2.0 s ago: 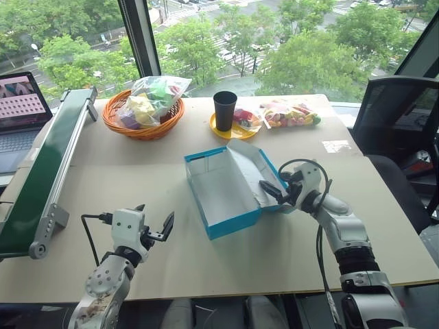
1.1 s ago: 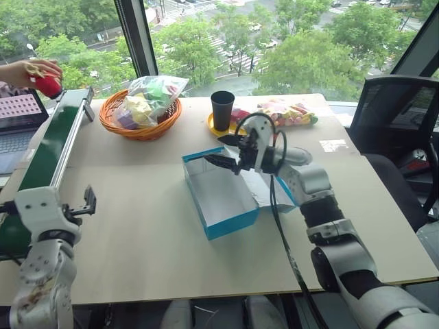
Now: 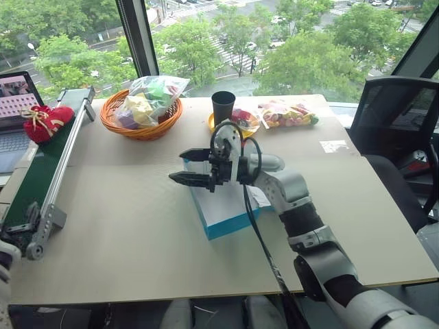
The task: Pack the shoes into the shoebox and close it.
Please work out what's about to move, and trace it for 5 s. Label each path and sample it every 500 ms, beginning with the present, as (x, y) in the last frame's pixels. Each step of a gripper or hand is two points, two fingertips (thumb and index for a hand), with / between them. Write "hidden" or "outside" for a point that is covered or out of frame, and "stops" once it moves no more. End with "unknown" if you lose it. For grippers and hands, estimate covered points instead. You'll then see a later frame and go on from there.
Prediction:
red shoe with cream laces: (48, 123) (37, 142) (19, 173) (25, 179) (32, 185) (81, 150) (174, 112) (189, 105) (202, 124) (206, 125) (212, 120)
left gripper: (0, 208)/(36, 202) (0, 215)/(3, 208) outside outside (5, 199)/(34, 206) (52, 167)/(77, 172) (142, 132)/(163, 137) (158, 125)/(177, 129) (174, 138)/(191, 145) (177, 138)/(194, 145) (172, 156)/(191, 168)
right gripper: (168, 176)/(179, 156) (171, 180)/(184, 157) (180, 168)/(195, 151) (186, 166)/(202, 149) (192, 163)/(208, 147) (198, 149)/(212, 135) (207, 119)/(217, 112) (221, 138)/(227, 136) (217, 112)/(225, 116) (214, 118)/(223, 115) (220, 115)/(228, 112)

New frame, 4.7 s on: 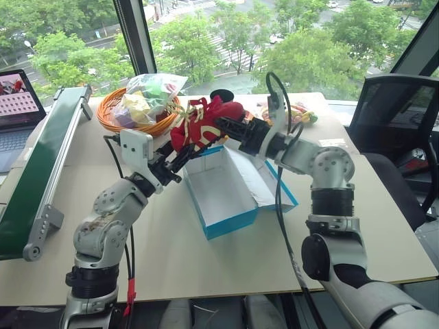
red shoe with cream laces: (206, 125) (215, 117) (224, 142) (229, 186) (225, 187) (220, 188) stops
red shoe with cream laces: hidden hidden hidden hidden hidden hidden hidden hidden (22, 92) (59, 102) (47, 119)
left gripper: (178, 138)/(195, 145) (169, 168)/(189, 183) (165, 188)/(188, 207) (169, 192)/(192, 210) (165, 193)/(190, 210) (134, 192)/(163, 205) (78, 194)/(112, 197) (40, 197)/(77, 195) (29, 197)/(66, 194) (26, 196)/(64, 193) (12, 202)/(51, 199)
right gripper: (214, 121)/(222, 117) (223, 112)/(231, 109) (231, 135)/(238, 130) (232, 177)/(237, 167) (220, 171)/(227, 155) (206, 164)/(216, 145) (191, 169)/(202, 150) (167, 172)/(180, 152) (164, 172)/(177, 151) (159, 173)/(172, 153) (154, 179)/(166, 157)

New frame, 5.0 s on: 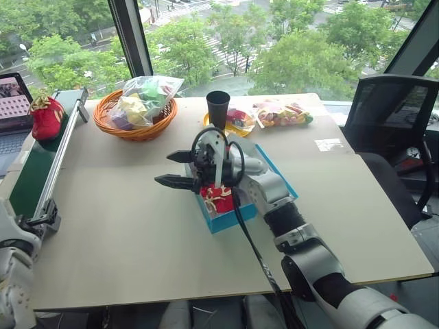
red shoe with cream laces: (47, 119) (39, 139) (25, 165) (13, 194) (24, 195) (81, 122) (166, 71) (192, 70) (196, 79) (197, 87) (209, 95)
left gripper: (12, 202)/(51, 199) (3, 208)/(22, 203) (0, 206)/(12, 203) (0, 200)/(16, 202) (8, 189)/(29, 195) (64, 123)/(85, 127) (146, 77)/(166, 78) (172, 76)/(192, 76) (178, 85)/(198, 86) (179, 101)/(199, 103) (180, 142)/(202, 152)
right gripper: (154, 179)/(166, 157) (160, 184)/(170, 162) (164, 186)/(175, 164) (167, 185)/(179, 163) (167, 177)/(179, 160) (175, 123)/(184, 131) (196, 72)/(200, 94) (202, 73)/(206, 92) (202, 79)/(206, 91) (203, 87)/(208, 92) (215, 92)/(220, 95)

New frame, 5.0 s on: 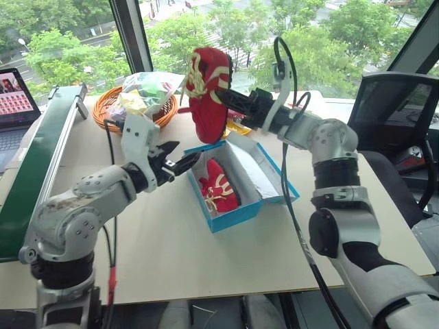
red shoe with cream laces: (220, 188) (220, 188) (220, 188) (220, 188) (220, 188) (219, 192) (220, 191) (225, 180) (224, 182) (223, 178) (223, 173)
red shoe with cream laces: (209, 95) (214, 145) (215, 160) (213, 155) (215, 172) (216, 186) (223, 190) (235, 187) (234, 181) (234, 175) (234, 170)
blue shoebox with hinged lid: (236, 182) (236, 182) (236, 182) (236, 182) (236, 182) (234, 184) (232, 180) (233, 166) (228, 169) (228, 167) (229, 162)
left gripper: (180, 142)/(202, 152) (172, 155)/(193, 165) (167, 166)/(188, 175) (166, 170)/(187, 179) (159, 181)/(180, 193) (159, 192)/(179, 205) (164, 195)/(184, 208) (168, 194)/(188, 207) (167, 193)/(188, 206) stops
right gripper: (215, 92)/(220, 95) (219, 139)/(224, 139) (219, 151)/(225, 151) (217, 146)/(223, 146) (219, 165)/(225, 164) (219, 180)/(225, 176) (222, 186)/(228, 179) (233, 185)/(239, 177) (233, 182)/(239, 173) (234, 175)/(238, 165) (236, 168)/(238, 155)
human hand: outside outside outside outside outside outside outside (16, 166)/(11, 156) (10, 172)/(4, 162) outside outside

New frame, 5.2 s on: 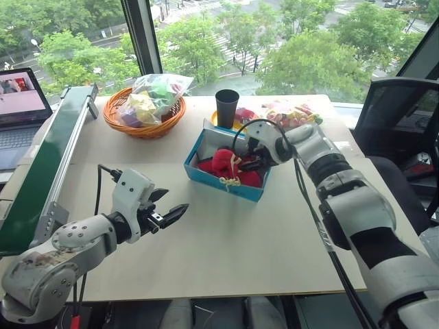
red shoe with cream laces: (224, 172) (220, 174) (218, 175) (217, 178) (218, 179) (219, 175) (216, 172) (210, 172) (198, 174) (182, 173) (174, 171)
red shoe with cream laces: (236, 169) (235, 169) (234, 171) (228, 181) (229, 180) (231, 175) (228, 173) (223, 173) (206, 175) (187, 175) (173, 171)
blue shoebox with hinged lid: (231, 161) (228, 163) (226, 164) (222, 165) (223, 167) (226, 165) (223, 163) (217, 163) (207, 165) (193, 166) (186, 163)
left gripper: (169, 190)/(189, 204) (169, 191)/(189, 204) (171, 195)/(191, 210) (170, 197)/(190, 212) (169, 197)/(189, 212) (173, 197)/(192, 213) (176, 192)/(194, 209) (174, 193)/(192, 210) (175, 192)/(194, 209) (176, 190)/(194, 207) (172, 189)/(190, 207)
right gripper: (239, 168)/(240, 153) (241, 141)/(247, 132) (224, 151)/(230, 143) (212, 171)/(217, 168) (213, 173)/(219, 169) (257, 154)/(263, 148) (263, 154)/(268, 149) (256, 157)/(261, 152) (238, 179)/(243, 174) (216, 194)/(222, 188) (231, 185)/(236, 173)

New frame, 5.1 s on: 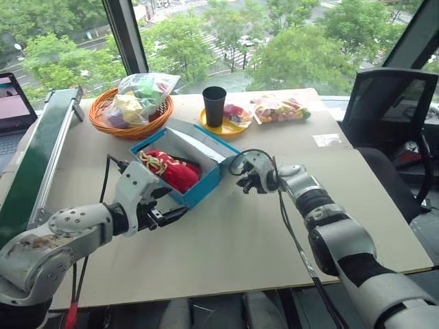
blue shoebox with hinged lid: (185, 162) (185, 162) (182, 154) (178, 151) (171, 165) (172, 165) (170, 166) (172, 169) (170, 167) (169, 167) (164, 168)
left gripper: (171, 189)/(189, 208) (166, 188)/(185, 206) (162, 190)/(181, 207) (159, 191)/(178, 208) (156, 195)/(175, 212) (125, 219)/(149, 227) (110, 215)/(137, 220) (119, 207)/(145, 213) (122, 211)/(148, 217) (121, 216)/(147, 221) (128, 209)/(153, 216)
right gripper: (236, 183)/(240, 169) (224, 173)/(222, 162) (223, 154)/(224, 148) (209, 142)/(214, 137) (180, 149)/(187, 145) (167, 158)/(174, 154) (170, 173)/(176, 168) (171, 170)/(177, 166) (164, 159)/(170, 154) (167, 174)/(173, 169) (165, 183)/(171, 178)

